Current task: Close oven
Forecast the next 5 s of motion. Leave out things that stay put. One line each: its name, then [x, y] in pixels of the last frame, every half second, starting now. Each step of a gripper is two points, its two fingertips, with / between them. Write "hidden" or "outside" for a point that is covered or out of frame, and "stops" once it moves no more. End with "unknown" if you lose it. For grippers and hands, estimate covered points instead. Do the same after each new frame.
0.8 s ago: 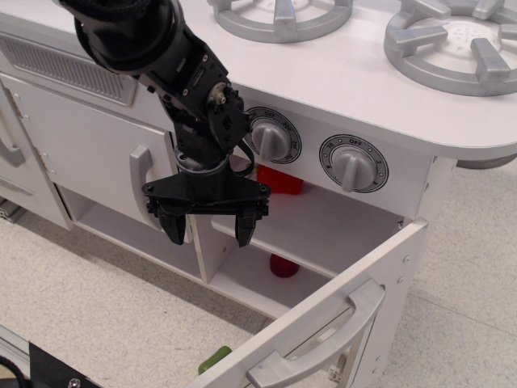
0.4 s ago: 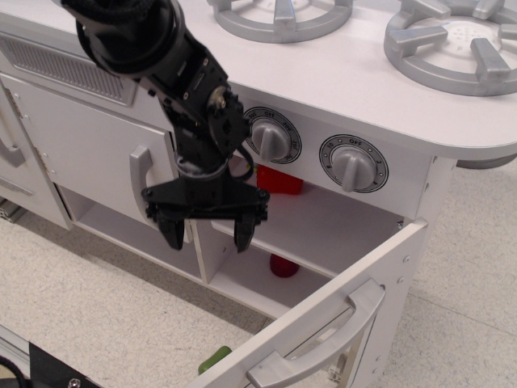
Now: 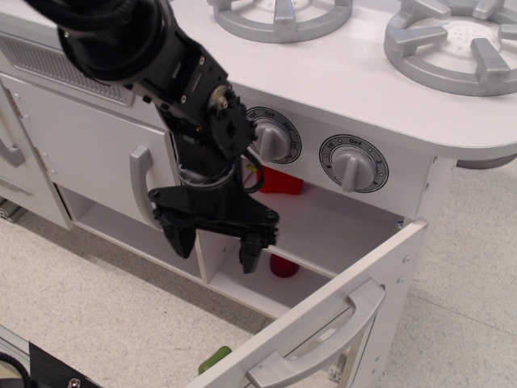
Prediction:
white oven door with window and gray handle: [307, 369] [307, 369] [307, 369] [304, 366] [288, 350] [276, 308] [274, 296] [274, 294] [282, 272] [288, 259] [288, 258]
black robot gripper: [185, 258]/[247, 273] [192, 284]/[252, 311] [200, 311]/[257, 349] [203, 324]/[259, 366] [200, 293]/[255, 330] [185, 250]/[244, 280] [182, 289]/[242, 315] [188, 307]/[246, 326] [204, 269]/[261, 281] [216, 249]/[273, 258] [221, 247]/[279, 255]

